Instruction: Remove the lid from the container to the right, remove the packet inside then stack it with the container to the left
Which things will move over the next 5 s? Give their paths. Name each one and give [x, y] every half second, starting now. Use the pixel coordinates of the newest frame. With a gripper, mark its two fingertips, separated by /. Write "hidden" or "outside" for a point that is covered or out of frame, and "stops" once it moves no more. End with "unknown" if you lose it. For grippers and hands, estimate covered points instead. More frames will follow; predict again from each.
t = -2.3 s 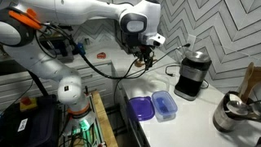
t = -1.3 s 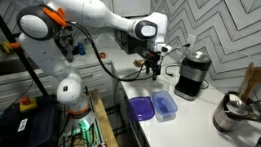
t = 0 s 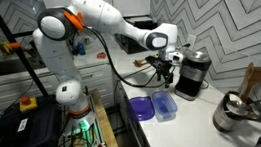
blue lid: [165, 102] [165, 102] [165, 102] [165, 102] [165, 102] [165, 99] [165, 96] [165, 95] [169, 104] [174, 115] [181, 135]
gripper: [167, 88]/[159, 81] [166, 92]/[160, 84] [163, 94]/[160, 87] [162, 93]/[161, 90] [162, 94]/[161, 91] [161, 93]/[161, 92] [160, 88]/[160, 87] [161, 84]/[160, 83] [163, 85]/[163, 85] [175, 100]/[175, 99] [188, 120]/[189, 118]

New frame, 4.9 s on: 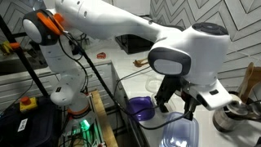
blue lid: [180, 134] [184, 142] [183, 145] stops
gripper: [187, 118]/[187, 116] [192, 129]/[192, 128] [193, 135]/[193, 132] [187, 124]/[190, 112] [171, 105]/[174, 92] [170, 104]/[173, 92] [165, 103]/[169, 94] [163, 102]/[167, 97] [161, 103]/[165, 99] [160, 104]/[163, 100] [159, 105]/[162, 102]

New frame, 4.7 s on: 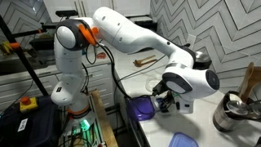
blue and black packet: [162, 107] [162, 107] [163, 106] [164, 106] [165, 105] [167, 101] [169, 98] [180, 102] [196, 114] [191, 122] [190, 124]
gripper: [159, 104]/[162, 101] [158, 106]/[162, 101] [159, 106]/[163, 102] [161, 105]/[162, 104] [162, 104]/[162, 104] [164, 98]/[164, 98] [165, 94]/[165, 94] [175, 97]/[175, 97] [192, 109]/[192, 109] [191, 116]/[193, 113] [177, 113]/[182, 104]

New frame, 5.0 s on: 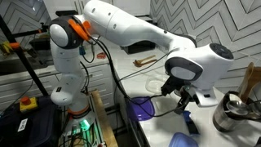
clear rectangular container: [165, 107] [165, 107] [165, 107] [165, 107] [165, 98] [160, 85] [160, 83] [159, 82] [159, 80] [157, 83] [156, 86]
gripper: [177, 113]/[182, 104] [165, 116]/[167, 103] [164, 120]/[166, 106] [162, 118]/[163, 111] [162, 108]/[162, 107] [157, 96]/[157, 94] [154, 87]/[154, 86] [154, 84]/[154, 83] [158, 86]/[159, 84] [157, 87]/[157, 86] [153, 90]/[154, 89]

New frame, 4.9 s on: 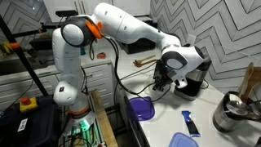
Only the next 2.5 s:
gripper: [154, 90]/[154, 88] [154, 93]/[154, 92] [159, 95]/[159, 94] [162, 94]/[161, 86] [161, 84]/[160, 73] [160, 74]/[158, 63]

